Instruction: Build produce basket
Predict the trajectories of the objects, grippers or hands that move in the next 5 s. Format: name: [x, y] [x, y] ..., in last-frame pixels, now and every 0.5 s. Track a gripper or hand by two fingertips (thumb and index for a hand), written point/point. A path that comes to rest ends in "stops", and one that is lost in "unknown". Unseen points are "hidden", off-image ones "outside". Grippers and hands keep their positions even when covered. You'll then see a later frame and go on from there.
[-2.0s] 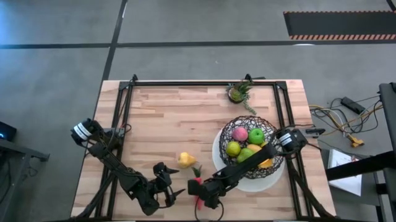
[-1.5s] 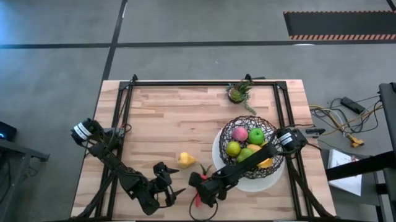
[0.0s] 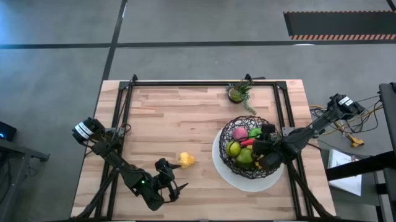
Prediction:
yellow pear: [186, 160] [186, 160] [186, 160] hidden hidden hidden hidden hidden [215, 182] [217, 184] [220, 181]
robot's left gripper: [182, 166]/[189, 182] [182, 166]/[189, 183] [181, 164]/[189, 179] [198, 162]/[200, 180] [191, 152]/[191, 168] [182, 150]/[182, 164] [194, 157]/[193, 169] [215, 171]/[214, 184] [223, 178]/[221, 191] stops
robot's right gripper: [255, 143]/[256, 140] [255, 146]/[254, 138] [247, 153]/[248, 144] [239, 196]/[237, 187] [235, 196]/[235, 188] [236, 195]/[235, 187] [236, 195]/[235, 186] [233, 198]/[232, 190] [221, 200]/[219, 189] [217, 193]/[216, 184] [221, 192]/[220, 189]

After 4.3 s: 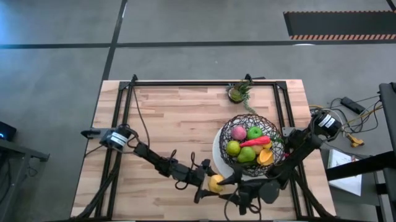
yellow pear: [217, 184] [217, 185] [225, 173] [238, 158] [244, 159] stops
robot's left gripper: [223, 180]/[220, 193] [223, 180]/[220, 194] [223, 171]/[221, 185] [214, 166]/[215, 178] [211, 163]/[214, 175] [211, 163]/[214, 175] [215, 164]/[217, 177] [208, 163]/[212, 178] [207, 160]/[211, 174] [202, 148]/[206, 160] [183, 135]/[187, 145]
robot's right gripper: [218, 195]/[217, 184] [217, 193]/[216, 188] [231, 183]/[231, 180] [243, 155]/[243, 151] [243, 159]/[243, 157] [237, 159]/[237, 155] [247, 158]/[246, 148] [260, 194]/[255, 187] [257, 142]/[257, 142] [256, 137]/[256, 137] [252, 127]/[252, 127]

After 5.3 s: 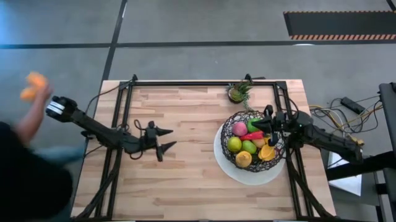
orange plastic item: [33, 86] [124, 42] [179, 4] hidden hidden hidden hidden hidden hidden hidden hidden
human hand: [35, 88]/[45, 81] [124, 42]/[132, 47] [185, 4]/[191, 8] [219, 9]/[223, 9] outside outside outside outside outside outside outside
robot's left gripper: [174, 131]/[177, 141] [157, 119]/[161, 128] [153, 120]/[154, 122] [160, 122]/[160, 122] [156, 119]/[156, 119] [156, 118]/[156, 118] [157, 119]/[157, 119] stops
robot's right gripper: [250, 124]/[250, 124] [250, 122]/[250, 122] [248, 127]/[248, 127] [248, 129]/[248, 129] [249, 131]/[249, 131] [249, 134]/[249, 134] [249, 135]/[249, 135] [248, 133]/[248, 133] stops

